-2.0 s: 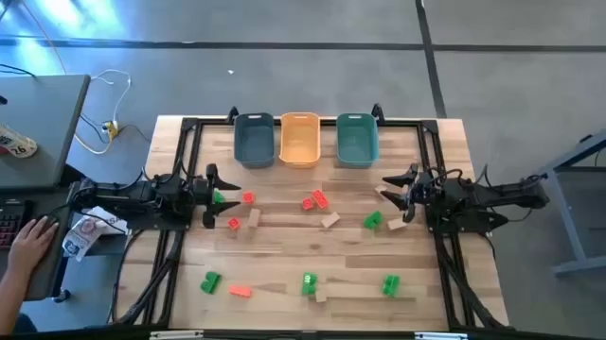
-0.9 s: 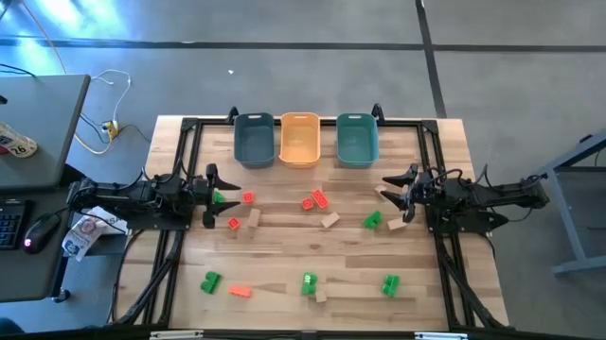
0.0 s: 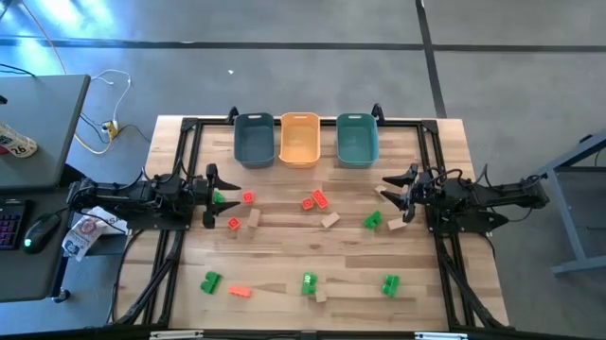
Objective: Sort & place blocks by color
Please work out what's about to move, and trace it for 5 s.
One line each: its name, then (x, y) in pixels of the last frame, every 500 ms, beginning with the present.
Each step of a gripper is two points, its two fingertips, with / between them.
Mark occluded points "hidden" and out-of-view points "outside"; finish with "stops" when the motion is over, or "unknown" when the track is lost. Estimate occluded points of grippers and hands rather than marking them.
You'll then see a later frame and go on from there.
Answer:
robot's left gripper: (241, 190)/(240, 203) (241, 190)/(241, 203) (241, 190)/(240, 203) (241, 190)/(241, 203) (241, 190)/(240, 203) (241, 190)/(240, 203) (240, 185)/(241, 200) (236, 171)/(239, 186) (235, 167)/(239, 182) (242, 180)/(246, 195) (245, 187)/(248, 201)

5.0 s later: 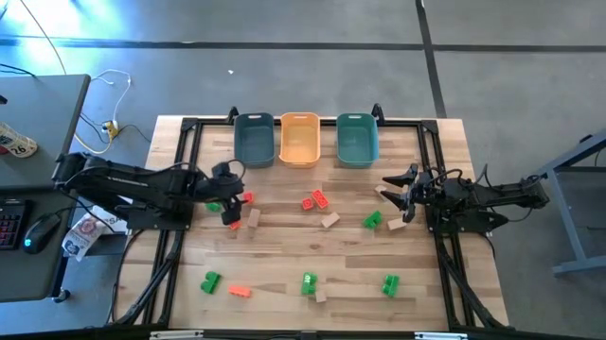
small red brick: (248, 197) (248, 197) (248, 197) hidden hidden hidden hidden (257, 134) (257, 137) hidden hidden
robot's left gripper: (245, 187)/(248, 201) (246, 189)/(249, 203) (245, 188)/(249, 202) (248, 191)/(252, 203) (253, 193)/(254, 199) (272, 168)/(273, 175) (261, 134)/(264, 139) (255, 133)/(258, 137) (255, 137)/(260, 143) stops
robot's right gripper: (380, 191)/(382, 180) (380, 191)/(382, 180) (380, 191)/(382, 180) (380, 191)/(382, 180) (380, 191)/(382, 180) (380, 191)/(382, 180) (380, 191)/(382, 180) (384, 186)/(384, 177) (387, 181)/(386, 173) (389, 172)/(390, 165) (386, 173)/(388, 164)

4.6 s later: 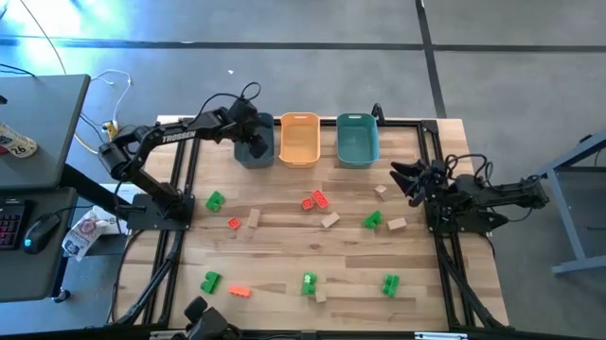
robot's left gripper: (254, 132)/(261, 140) (256, 137)/(262, 147) (254, 156)/(259, 166) (252, 170)/(256, 180) stops
robot's right gripper: (390, 171)/(391, 164) (384, 174)/(386, 165) (364, 186)/(367, 174) (345, 203)/(347, 189) (335, 215)/(335, 201) (328, 224)/(327, 210) (329, 224)/(327, 212) (330, 224)/(328, 212) (332, 226)/(330, 214) (331, 223)/(331, 218) (328, 209)/(328, 203)

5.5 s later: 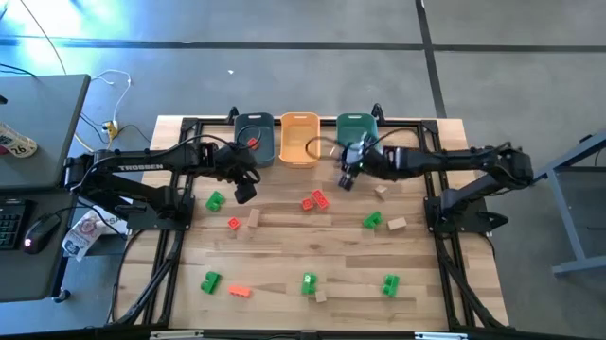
robot's left gripper: (251, 171)/(256, 182) (251, 171)/(256, 182) (251, 170)/(256, 182) (247, 170)/(253, 184) (232, 176)/(240, 189) (220, 181)/(232, 191) (210, 190)/(223, 198) (206, 193)/(219, 202) (210, 195)/(222, 204) (213, 196)/(225, 206) (217, 198)/(223, 205)
robot's right gripper: (339, 158)/(342, 153) (350, 134)/(354, 130) (349, 142)/(354, 138) (349, 141)/(357, 134) (350, 133)/(359, 126) (350, 137)/(359, 129) stops

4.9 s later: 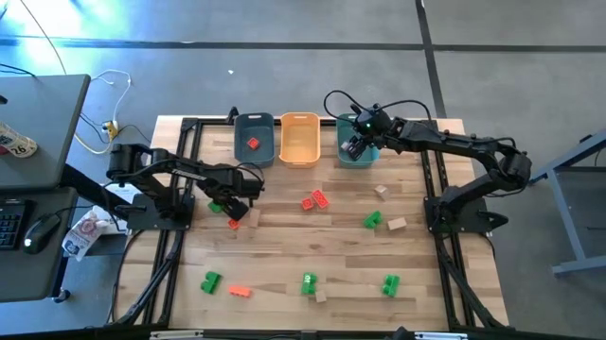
green block: (217, 203) (221, 202) (247, 187) (271, 172) (279, 156) (288, 139) (294, 146) (294, 146) (301, 152) stops
robot's left gripper: (216, 198)/(224, 206) (222, 196)/(227, 203) (240, 187)/(245, 194) (277, 163)/(281, 171) (287, 132)/(292, 140) (289, 136)/(294, 143) (295, 146)/(299, 153) (294, 145)/(300, 153) (296, 144)/(302, 155) (295, 137)/(301, 148) (291, 133)/(297, 144)
robot's right gripper: (349, 139)/(358, 130) (343, 146)/(351, 137) (334, 166)/(341, 156) (328, 177)/(334, 167) (318, 180)/(325, 169) (316, 190)/(322, 179) (315, 201)/(321, 191) (319, 206)/(325, 196) (321, 204)/(327, 194) stops

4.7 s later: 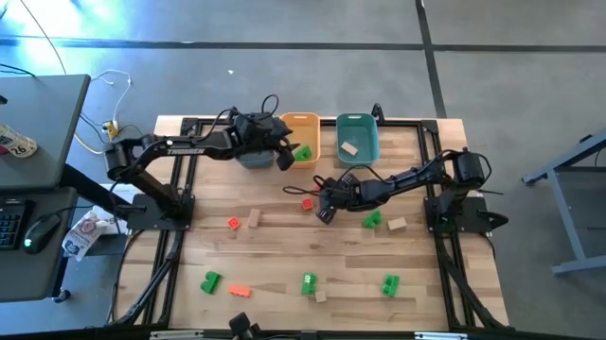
long red brick: (320, 193) (320, 192) (320, 191) (310, 187) (304, 185) (302, 182) (300, 179) (299, 175) (293, 166) (277, 146) (264, 135)
robot's left gripper: (292, 132)/(299, 144) (290, 134)/(296, 146) (284, 143)/(290, 154) (290, 160)/(295, 168) (293, 172)/(298, 180) (294, 174)/(298, 181) (297, 177)/(299, 182) (298, 177)/(298, 179) (291, 166)/(293, 169) (269, 140)/(272, 143) (257, 134)/(260, 137)
robot's right gripper: (322, 200)/(329, 191) (323, 200)/(330, 191) (323, 199)/(327, 194) (312, 196)/(315, 190) (308, 187)/(311, 180) (304, 184)/(306, 178) (302, 181)/(305, 174) (302, 182)/(305, 173) (305, 181)/(312, 168) (321, 179)/(329, 166) (338, 174)/(348, 163)

